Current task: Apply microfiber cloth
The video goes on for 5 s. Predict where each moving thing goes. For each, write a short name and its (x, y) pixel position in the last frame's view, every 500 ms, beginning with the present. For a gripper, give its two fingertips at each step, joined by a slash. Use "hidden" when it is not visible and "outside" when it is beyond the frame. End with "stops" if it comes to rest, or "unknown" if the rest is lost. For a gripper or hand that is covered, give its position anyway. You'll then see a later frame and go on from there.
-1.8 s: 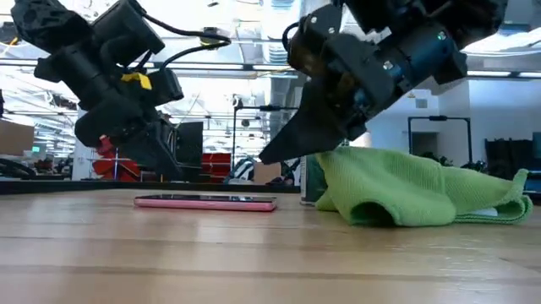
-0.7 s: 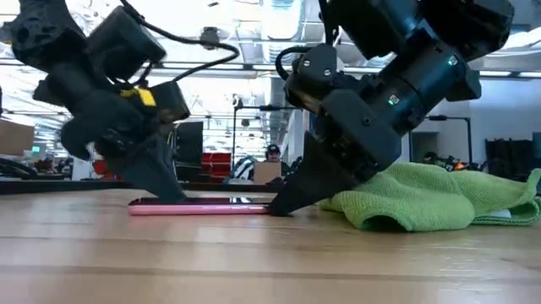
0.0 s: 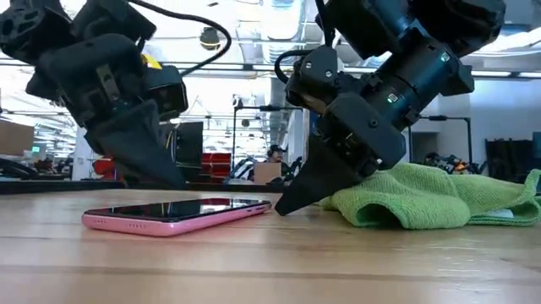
left gripper: (183, 187)/(167, 187) (161, 208)/(155, 201) (161, 208)/(155, 201) (173, 167)/(169, 203) (186, 164)/(180, 204) (185, 165)/(177, 205) (184, 166)/(174, 206) (183, 167)/(172, 206) (182, 169)/(171, 208) stops
right gripper: (280, 215)/(276, 209) (265, 184)/(262, 178) (276, 195)/(272, 189) (271, 221)/(265, 215) (263, 221)/(257, 215) (260, 221)/(255, 215) (258, 220)/(253, 215) (253, 216)/(247, 210) (256, 200)/(250, 194) (260, 184)/(254, 178) (247, 194)/(240, 188)

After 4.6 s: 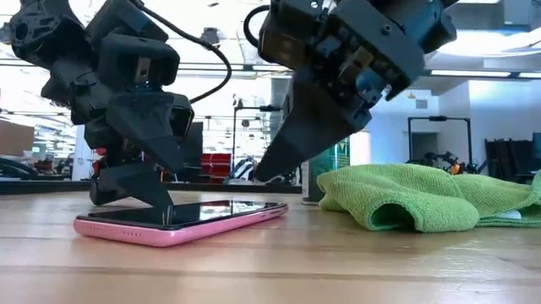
pink-cased smartphone: (180, 222) (174, 221) (167, 220) (161, 216) (162, 215) (160, 214) (154, 211) (147, 206) (143, 204) (142, 203) (170, 209)
left gripper: (181, 171)/(171, 209) (180, 170)/(170, 209) (178, 170)/(169, 208) (178, 170)/(168, 206) (176, 170)/(168, 205) (171, 175)/(158, 204) (168, 190)/(122, 205) (177, 171)/(160, 196) (164, 159)/(157, 186) (148, 174)/(138, 192) (172, 182)/(161, 206)
right gripper: (261, 181)/(254, 175) (243, 198)/(236, 192) (226, 215)/(218, 209) (209, 226)/(202, 220) (209, 224)/(201, 218) stops

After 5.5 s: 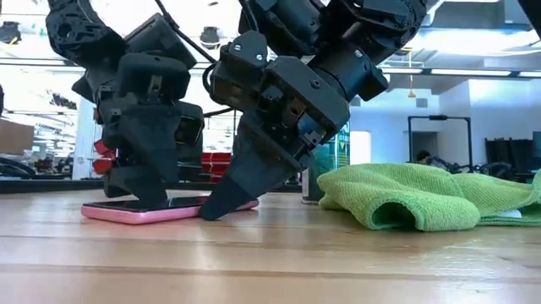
pink-cased smartphone: (170, 209) (174, 209) (186, 187) (196, 182) (219, 158) (218, 117) (205, 93) (195, 90) (191, 85) (192, 78) (194, 80)
left gripper: (174, 181)/(164, 205) (178, 179)/(166, 203) (181, 177)/(186, 187) (186, 172)/(192, 179) (210, 151)/(209, 154) (209, 113)/(206, 112) (199, 92)/(197, 90) (192, 90)/(192, 87) (186, 86)/(188, 84) (190, 80)/(192, 78) (193, 81)/(194, 80)
right gripper: (208, 220)/(200, 214) (207, 220)/(199, 213) (207, 220)/(199, 212) (225, 215)/(217, 208) (250, 156)/(245, 142) (312, 118)/(308, 108) (355, 91)/(366, 91) (370, 62)/(406, 70) (410, 38)/(433, 79) (369, 34)/(399, 70) (332, 20)/(369, 44)

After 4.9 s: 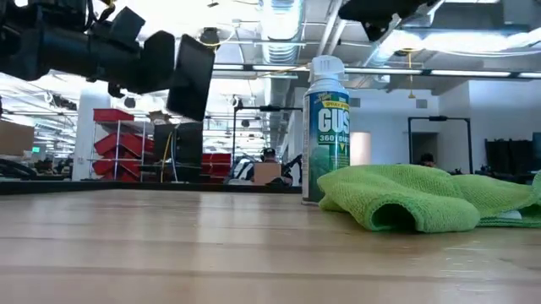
pink-cased smartphone: (190, 78) (209, 88) (200, 88) (208, 84) stops
left gripper: (188, 80)/(190, 79) (211, 86)/(208, 85) (203, 87)/(200, 86) (211, 85)/(208, 84) stops
right gripper: (339, 13)/(373, 40) (302, 45)/(355, 61) (315, 12)/(366, 20) (318, 36)/(363, 34) (315, 42)/(357, 37) (313, 48)/(351, 40) (310, 53)/(344, 43) (309, 55)/(342, 45) (308, 58)/(341, 48) (308, 59)/(340, 49) (303, 62)/(336, 51)

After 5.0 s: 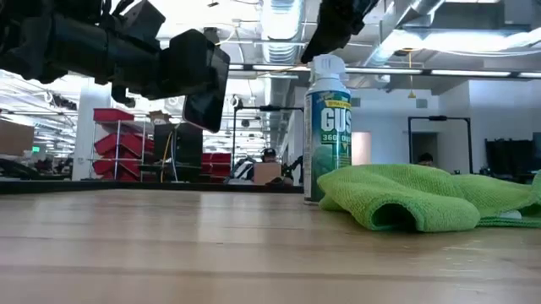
pink-cased smartphone: (206, 87) (208, 92) (208, 92) (208, 92) (208, 92) (231, 106) (250, 116) (257, 112) (238, 100) (224, 88) (220, 84)
Gust air duster can: (328, 130) (328, 130) (326, 129) (327, 128) (355, 128) (356, 128) stops
left gripper: (215, 85)/(209, 85) (218, 89)/(212, 90) (218, 89)/(212, 90) (218, 89)/(212, 90) (218, 89)/(212, 90) (236, 105)/(231, 104) (252, 114)/(249, 113) (263, 109)/(259, 109) (245, 99)/(240, 98) (224, 91)/(220, 89) (218, 87)/(215, 85)
right gripper: (303, 62)/(336, 51) (302, 62)/(336, 51) (300, 61)/(335, 51) (303, 59)/(336, 51) (323, 66)/(346, 53) (323, 67)/(346, 54) (322, 68)/(345, 54) (320, 61)/(348, 44) (314, 30)/(355, 5) outside outside

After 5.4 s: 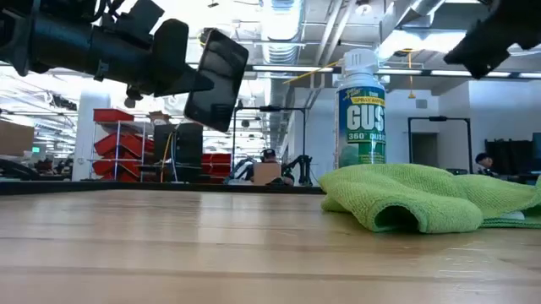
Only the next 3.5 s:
pink-cased smartphone: (216, 80) (216, 80) (216, 82) (216, 83) (216, 84) (216, 84) (218, 84) (219, 52)
green microfiber cloth: (430, 198) (430, 198) (430, 198) (430, 198) (430, 199) (397, 197) (334, 159) (289, 88)
left gripper: (214, 84)/(211, 83) (214, 84)/(211, 83) (214, 86)/(211, 84) (213, 87)/(211, 86) (213, 88)/(211, 86) (214, 88)/(211, 86) (216, 88)/(214, 86) (213, 56)/(211, 54)
right gripper: (445, 59)/(477, 77) (470, 95)/(454, 84) (436, 127)/(437, 92) (448, 166)/(426, 157) (443, 195)/(426, 190) (394, 193)/(387, 185) (347, 122)/(341, 116) (301, 63)/(295, 57)

